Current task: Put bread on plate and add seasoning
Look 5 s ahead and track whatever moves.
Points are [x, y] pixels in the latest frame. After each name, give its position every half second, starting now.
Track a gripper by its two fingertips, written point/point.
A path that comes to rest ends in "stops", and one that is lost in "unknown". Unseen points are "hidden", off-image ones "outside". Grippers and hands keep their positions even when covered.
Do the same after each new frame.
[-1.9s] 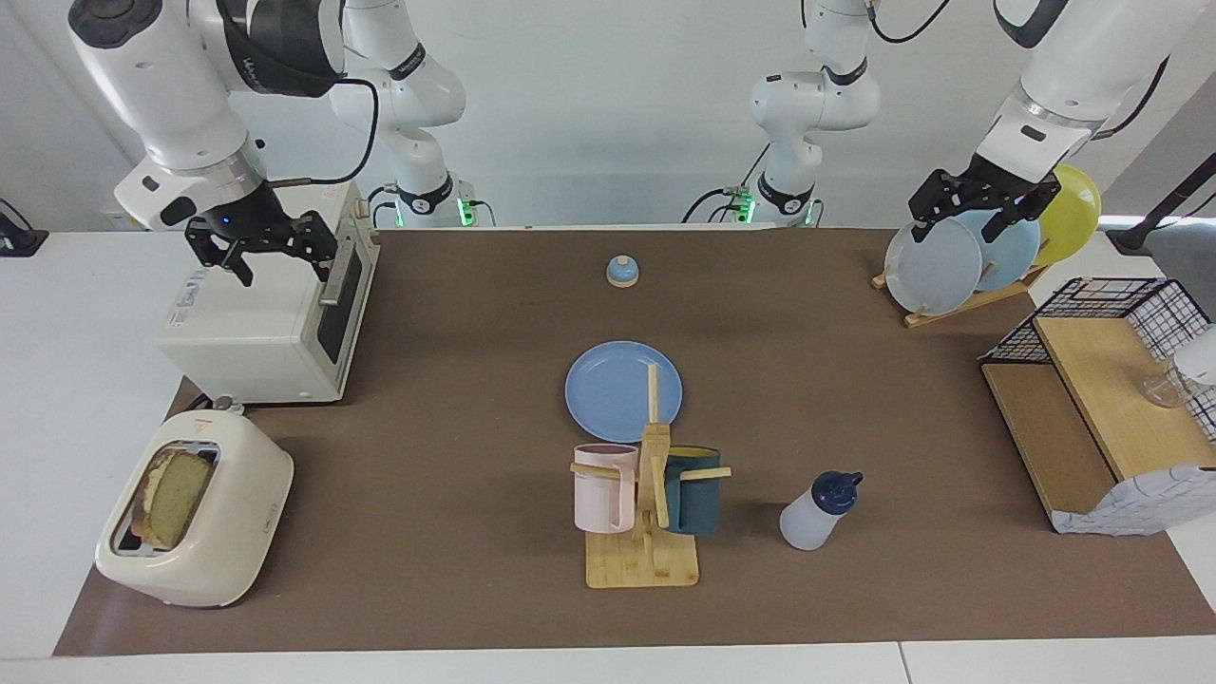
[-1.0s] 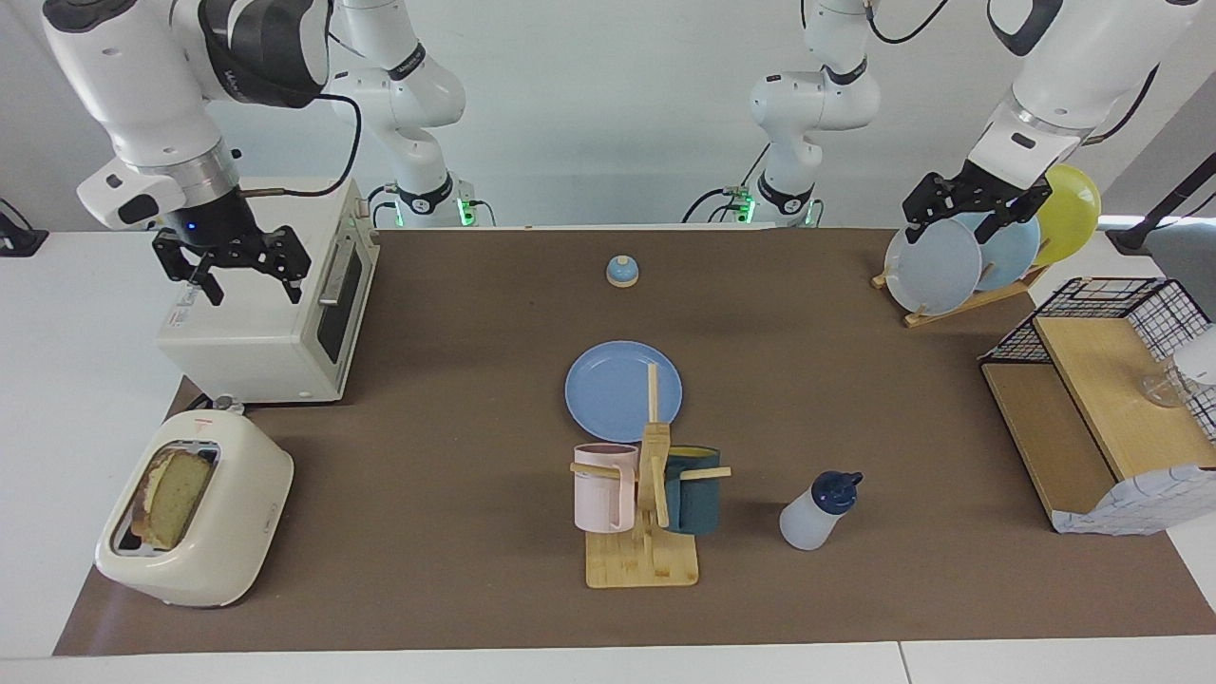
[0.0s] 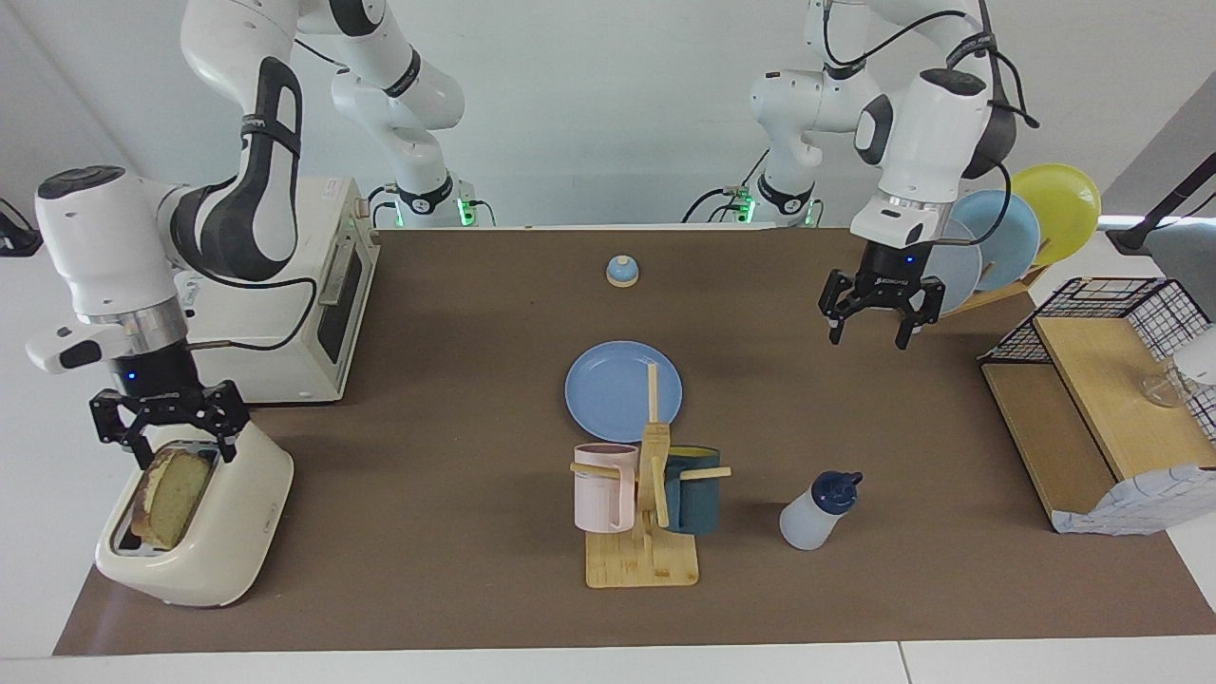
slice of bread: [173, 500] [173, 500] [173, 500] [179, 495] [225, 461] [328, 410] [525, 347] [617, 336] [635, 349] [624, 363] [625, 369]
seasoning bottle with blue cap: [817, 511] [817, 511] [817, 511] [817, 511] [817, 511] [817, 511] [817, 511] [824, 512] [829, 514] [851, 516] [872, 484]
robot's left gripper: [829, 352]/[889, 356] [796, 410]/[853, 415] [782, 439]/[838, 444] [790, 471]/[847, 472] [785, 499]/[842, 498] [794, 520]/[853, 518] [796, 523]/[855, 520] [808, 529]/[843, 528] [815, 531]/[846, 529] [836, 535]/[866, 534] [856, 502]/[888, 503]
robot's right gripper: [152, 470]/[230, 463] [120, 468]/[203, 459] [117, 476]/[195, 467] [144, 491]/[177, 487] [140, 481]/[152, 479] [318, 389]/[325, 386] [534, 321]/[540, 320] [620, 319]/[625, 317] [630, 340]/[635, 339] [617, 352]/[622, 351] [620, 354]/[625, 353]

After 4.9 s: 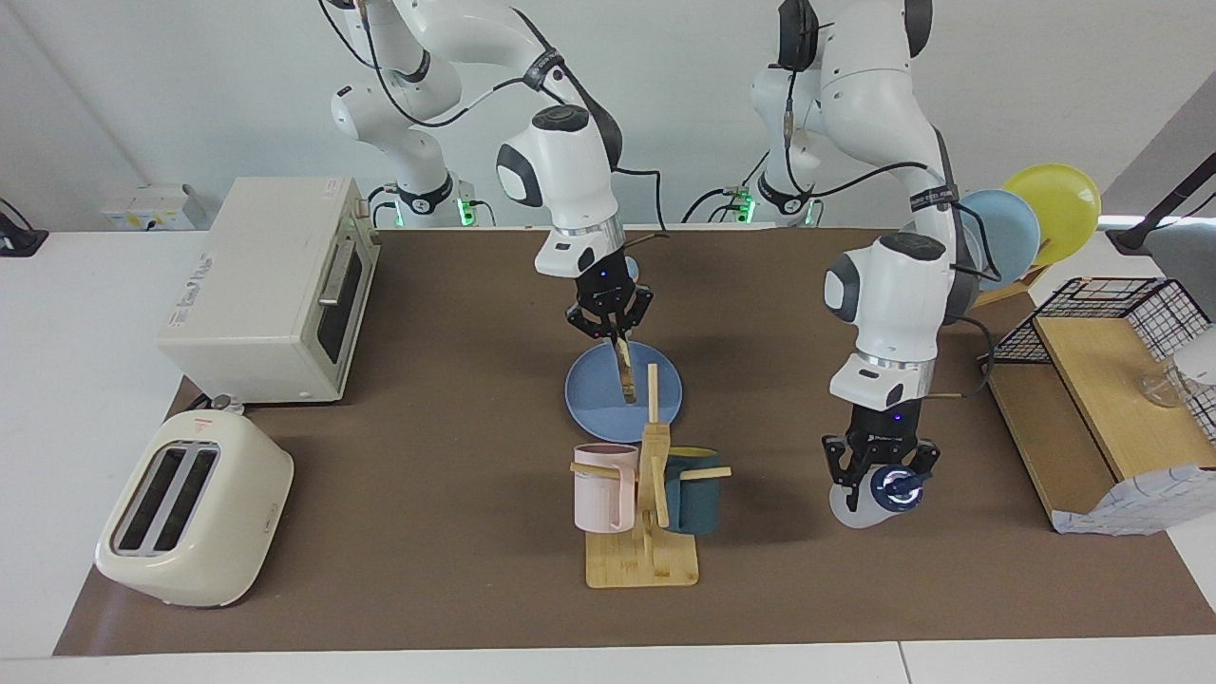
slice of bread: [625, 369] [625, 374] [619, 376] [608, 384] [599, 395] stops
seasoning bottle with blue cap: [874, 494] [861, 411] [838, 321] [815, 264] [809, 249] [789, 241] [781, 237] [774, 236] stops
robot's left gripper: [856, 510]/[888, 511] [841, 420]/[874, 428] [813, 319]/[840, 336] [800, 269]/[820, 289] [801, 251]/[813, 273] [784, 242]/[792, 264] [779, 239]/[786, 261] [771, 238]/[778, 259] [763, 236]/[770, 258] stops
robot's right gripper: [620, 354]/[625, 352] [620, 361]/[624, 360] [605, 368]/[612, 366] [575, 369]/[623, 357] [568, 353]/[627, 340] [578, 307]/[640, 294] [571, 279]/[630, 266] [626, 252]/[683, 243] [678, 210]/[725, 196] [696, 203]/[735, 191] [709, 204]/[740, 194]

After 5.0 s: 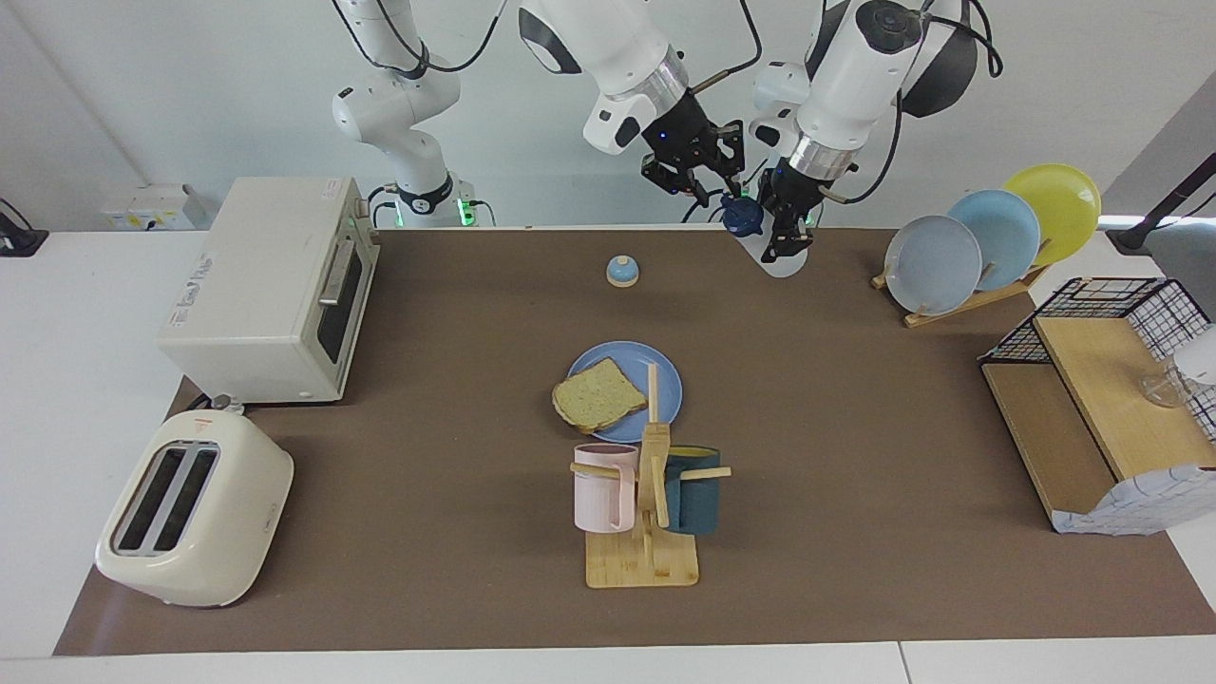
seasoning bottle with blue cap: [768, 236] [768, 236] [768, 236] [768, 237] [768, 237] [768, 239] [768, 239] [769, 241] [764, 241] [762, 243] [749, 267]
robot's left gripper: [761, 239]/[769, 260] [761, 239]/[769, 260] [760, 239]/[769, 260] [761, 239]/[769, 261] [760, 240]/[769, 261] [761, 241]/[770, 262] [761, 242]/[771, 263] [758, 242]/[767, 263] [757, 242]/[766, 263] [756, 245]/[766, 265] [745, 268]/[757, 288]
robot's right gripper: [710, 204]/[740, 194] [715, 199]/[742, 190] [720, 202]/[738, 196] [725, 200]/[732, 198] [726, 201]/[733, 199] [728, 202]/[735, 199] [730, 202]/[737, 200] [736, 209]/[742, 207] [699, 226]/[729, 219] [508, 279]/[570, 277] [356, 275]/[425, 276]

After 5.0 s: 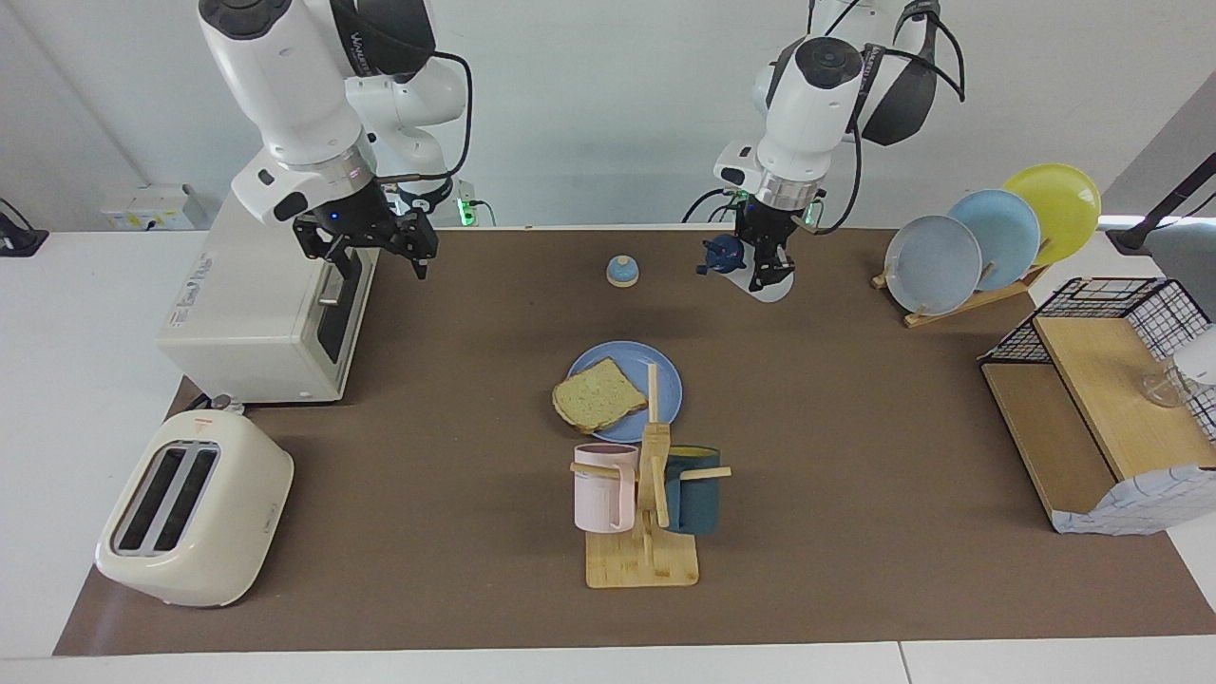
seasoning bottle with blue cap: [749, 268] [722, 304] [739, 321] [717, 331] [720, 332] [732, 347] [739, 350] [711, 341] [742, 364] [744, 369] [730, 364]
robot's left gripper: [745, 268]/[756, 288] [724, 304]/[735, 323] [742, 321]/[754, 338] [721, 332]/[728, 350] [730, 331]/[736, 348] [742, 346]/[748, 364] [751, 348]/[756, 365] [721, 338]/[722, 354] [760, 364]/[763, 382] [735, 357]/[736, 373] [735, 356]/[736, 373]
robot's right gripper: [355, 275]/[423, 275] [328, 267]/[395, 266] [303, 270]/[369, 269] stops

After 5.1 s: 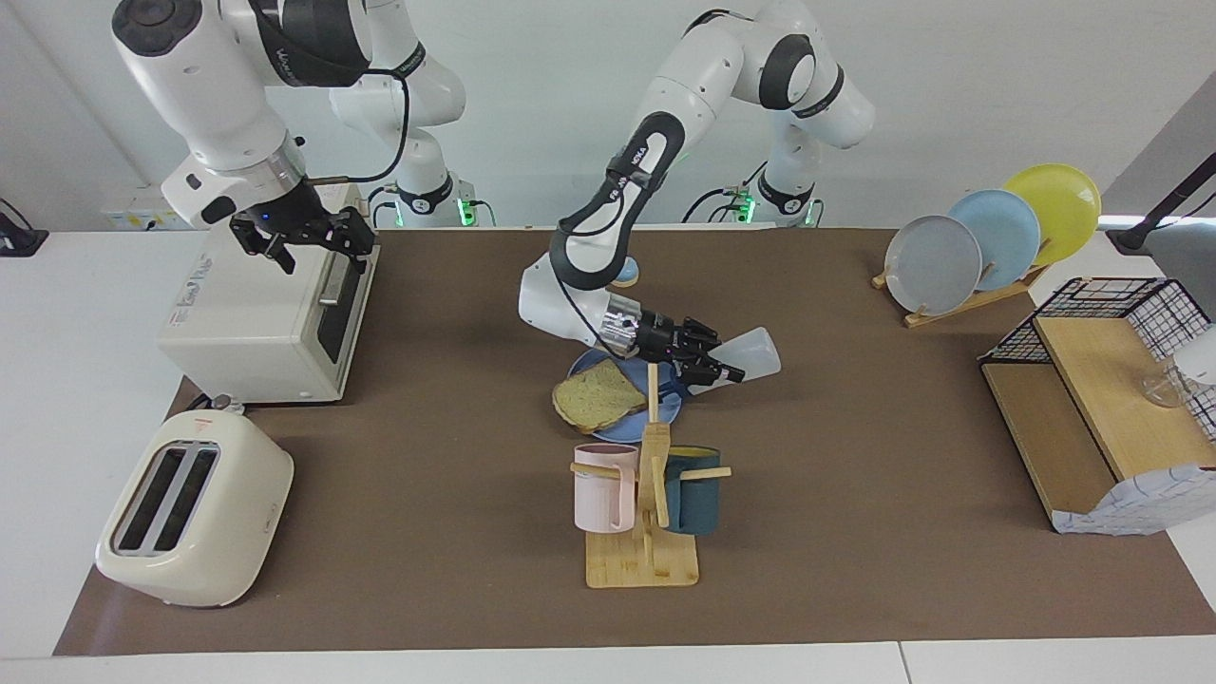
seasoning bottle with blue cap: [728, 363] [734, 365] [751, 353] [806, 360] [823, 390] [833, 436] [830, 455] [818, 478] stops
robot's left gripper: [743, 361]/[745, 378] [747, 367]/[753, 382] [763, 352]/[779, 366] [810, 353]/[837, 363] [812, 420]/[845, 424] [819, 452]/[851, 453] [809, 474]/[839, 477] [800, 494]/[829, 497] [808, 500]/[836, 502] [808, 501]/[833, 503] [794, 493]/[847, 498]

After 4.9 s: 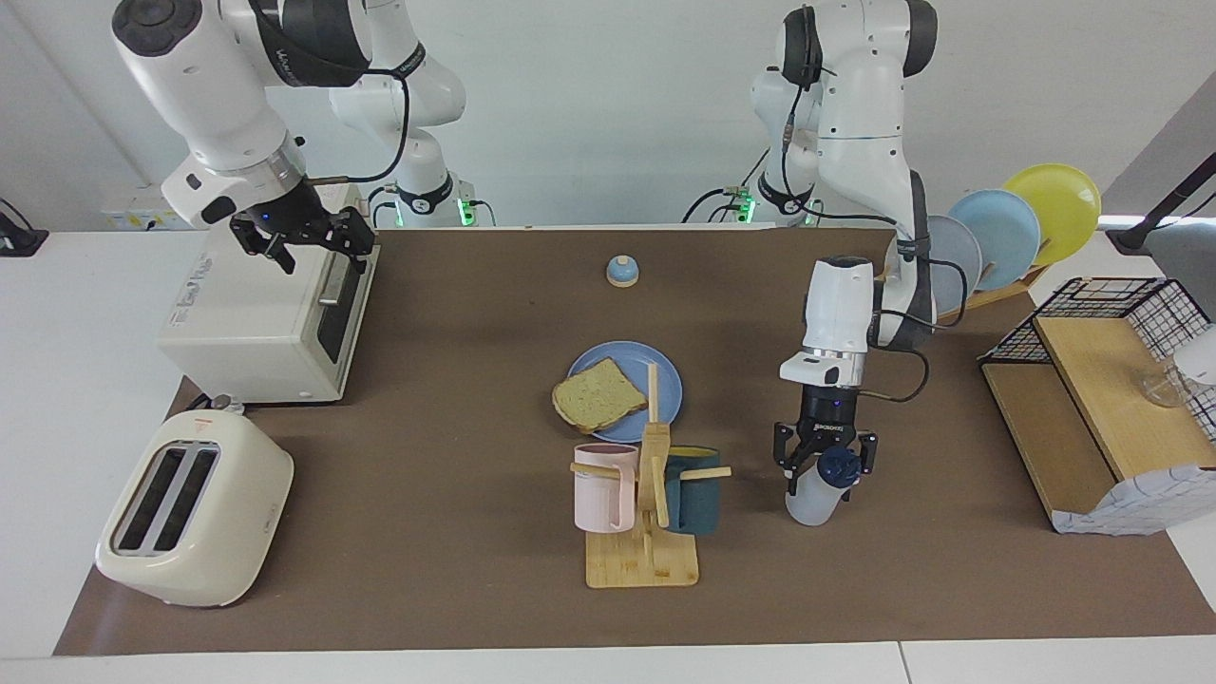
robot's left gripper: [797, 495]/[844, 500] [787, 484]/[845, 490] [771, 438]/[827, 445] [717, 390]/[771, 398] [723, 361]/[783, 358] [787, 317]/[852, 310] [879, 281]/[947, 274] [911, 251]/[979, 246] [889, 243]/[956, 242] [874, 243]/[941, 242] [905, 258]/[968, 254]

